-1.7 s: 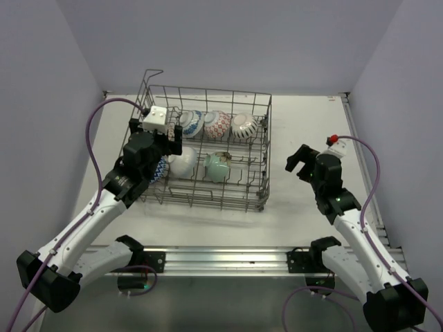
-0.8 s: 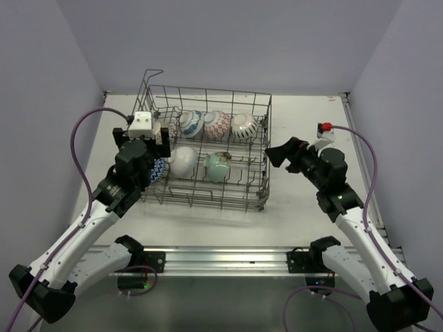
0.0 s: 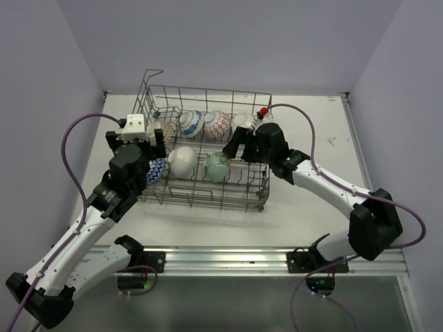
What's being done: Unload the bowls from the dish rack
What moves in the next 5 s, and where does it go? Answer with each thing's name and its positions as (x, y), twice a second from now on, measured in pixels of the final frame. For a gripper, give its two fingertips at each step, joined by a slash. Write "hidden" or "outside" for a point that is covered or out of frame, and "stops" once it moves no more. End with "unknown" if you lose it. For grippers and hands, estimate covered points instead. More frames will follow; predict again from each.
green bowl: (217, 167) (217, 167) (216, 167) (214, 166) (211, 165) (210, 164) (205, 157) (203, 150) (235, 139) (292, 124) (303, 118)
robot's right gripper: (224, 149)/(244, 153) (214, 159)/(234, 163) (211, 160)/(229, 165) (211, 157)/(223, 161) (210, 157)/(213, 158) (207, 157)/(208, 157) (206, 155)/(207, 155) (200, 143)/(201, 143) (212, 128)/(213, 128) (295, 98)/(297, 99) (290, 110)/(292, 111)

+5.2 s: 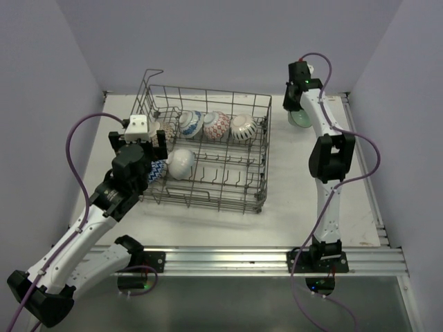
green bowl: (302, 116) (303, 124) stops
plain white bowl: (181, 164) (181, 164) (181, 164) (181, 164) (181, 164) (181, 163) (182, 158) (185, 148) (189, 139) (191, 140) (191, 142)
white bowl with dark stripes: (244, 127) (244, 127) (244, 127) (244, 127) (244, 127) (243, 127) (241, 120) (243, 109) (245, 100) stops
wire dish rack: (199, 151) (199, 151) (199, 151) (199, 151) (199, 151) (199, 150) (199, 143) (201, 132) (205, 123) (207, 124) (208, 126)
red patterned bowl: (217, 125) (217, 125) (217, 125) (217, 125) (217, 125) (216, 125) (214, 119) (216, 110) (219, 101) stops
blue floral bowl: (191, 124) (191, 124) (191, 124) (191, 124) (191, 124) (191, 123) (189, 119) (191, 110) (195, 102) stops
brown patterned bowl: (161, 134) (161, 134) (161, 134) (161, 134) (161, 134) (160, 134) (158, 131) (161, 122) (164, 114) (164, 116) (165, 118)
blue zigzag bowl: (152, 169) (152, 169) (152, 169) (152, 169) (152, 169) (151, 169) (152, 166) (156, 155) (161, 146) (163, 148) (163, 151)
robot's left gripper: (130, 137)/(160, 136) (132, 137)/(161, 137) (133, 137)/(162, 137) (135, 137)/(164, 137) (129, 130)/(159, 130) (110, 129)/(138, 125) (123, 136)/(126, 135) (130, 122)/(131, 122) (139, 113)/(140, 113) (141, 117)/(141, 117) (140, 118)/(141, 118)
robot's right gripper: (290, 110)/(291, 110) (293, 120)/(294, 120) (287, 125)/(300, 125) (285, 101)/(307, 104) (260, 138)/(279, 139) (267, 153)/(267, 153) (264, 145)/(265, 145) (265, 135)/(265, 135) (254, 135)/(277, 137) (244, 110)/(265, 113) (201, 136)/(220, 138)

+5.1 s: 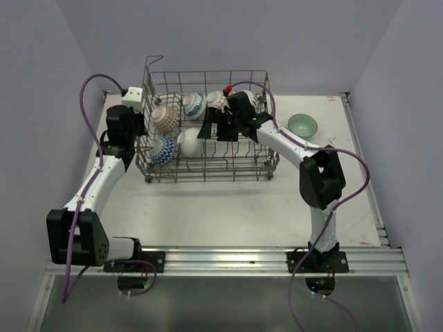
plain white bowl: (191, 142) (191, 143) (190, 144) (188, 143) (184, 138) (184, 125) (228, 114) (303, 107) (315, 115) (310, 122) (307, 124)
robot's left gripper: (140, 118)/(141, 118) (141, 118)/(141, 118) (140, 118)/(141, 118) (138, 118)/(139, 118) (138, 118)/(138, 118) (137, 118)/(138, 118) (128, 114)/(153, 117) (125, 112)/(152, 113) stops
robot's right gripper: (199, 137)/(217, 139) (187, 137)/(203, 142) (189, 138)/(198, 143) (189, 138)/(192, 141) (184, 135)/(184, 136) (178, 129)/(178, 129) (213, 94)/(214, 95) (293, 98)/(294, 98) (300, 112)/(301, 112) (296, 120)/(298, 121) (290, 122)/(291, 122)

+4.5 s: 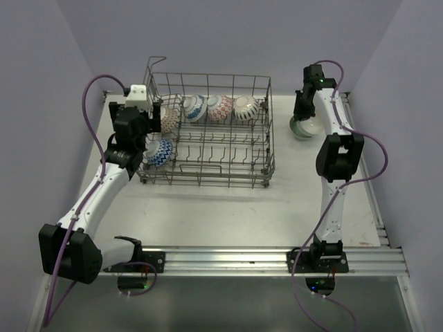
robot's left gripper: (125, 114)/(152, 114) (124, 113)/(152, 113) (124, 114)/(152, 114) (125, 114)/(152, 115) (125, 114)/(153, 115) (126, 113)/(154, 114) (129, 114)/(156, 115) (129, 114)/(156, 115) (132, 114)/(158, 115) stops
robot's right gripper: (296, 120)/(298, 121) (290, 122)/(291, 122) (287, 123)/(297, 124) (286, 93)/(305, 97) (236, 83)/(256, 87) (238, 97)/(259, 104) (239, 107)/(258, 117) (241, 107)/(258, 120) (241, 105)/(257, 121) stops

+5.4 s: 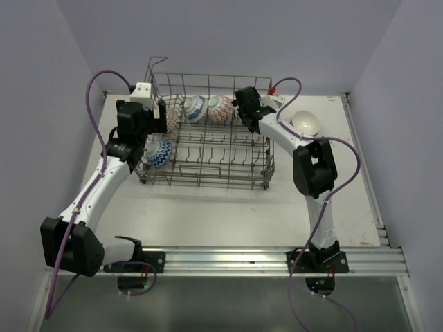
white bowl with dark stripes: (246, 109) (246, 109) (246, 109) (247, 109) (247, 108) (248, 103) (248, 105) (222, 131) (212, 133) stops
robot's right gripper: (240, 103)/(252, 121) (239, 103)/(251, 121) (240, 104)/(248, 120) (241, 106)/(250, 119) (241, 107)/(249, 118) (244, 99)/(253, 109) (246, 94)/(256, 102) (243, 109)/(253, 112) (231, 119)/(243, 121) (219, 118)/(233, 121) (216, 130)/(225, 132)

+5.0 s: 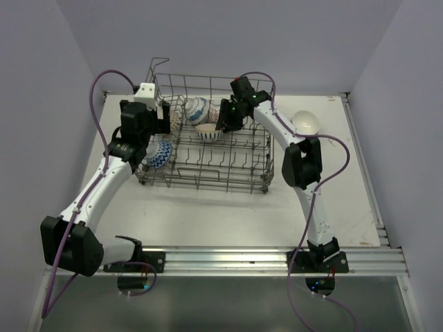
white bowl with dark stripes: (209, 133) (208, 131) (208, 131) (208, 130) (207, 130) (206, 129) (203, 127) (221, 117) (291, 103) (309, 114) (309, 119)
robot's right gripper: (217, 130)/(224, 131) (215, 134)/(222, 135) (215, 136)/(223, 138) (218, 139)/(220, 139) (217, 138)/(219, 138) (215, 138)/(217, 139) (213, 134)/(214, 135) (228, 114)/(229, 114) (306, 105)/(307, 106) (322, 123)/(323, 124) (320, 127)/(321, 128)

